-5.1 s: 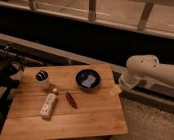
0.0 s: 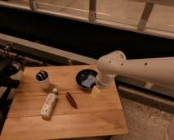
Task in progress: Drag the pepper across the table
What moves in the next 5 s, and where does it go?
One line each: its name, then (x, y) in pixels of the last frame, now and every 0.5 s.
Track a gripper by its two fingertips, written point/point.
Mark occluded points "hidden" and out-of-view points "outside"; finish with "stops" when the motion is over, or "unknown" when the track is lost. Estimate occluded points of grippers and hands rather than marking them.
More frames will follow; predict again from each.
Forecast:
robot's right gripper: (93, 97)/(105, 84) (91, 97)/(102, 84) (89, 98)/(100, 84) (88, 99)/(98, 84) (87, 99)/(96, 84) (86, 99)/(95, 84) (84, 99)/(94, 84) (83, 99)/(92, 84) (82, 99)/(91, 84) (79, 101)/(88, 85) (77, 102)/(86, 86)

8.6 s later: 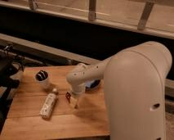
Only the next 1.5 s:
robot's right gripper: (73, 108)/(82, 93) (63, 107)/(72, 93) (63, 106)/(68, 98) (64, 103)/(70, 93)

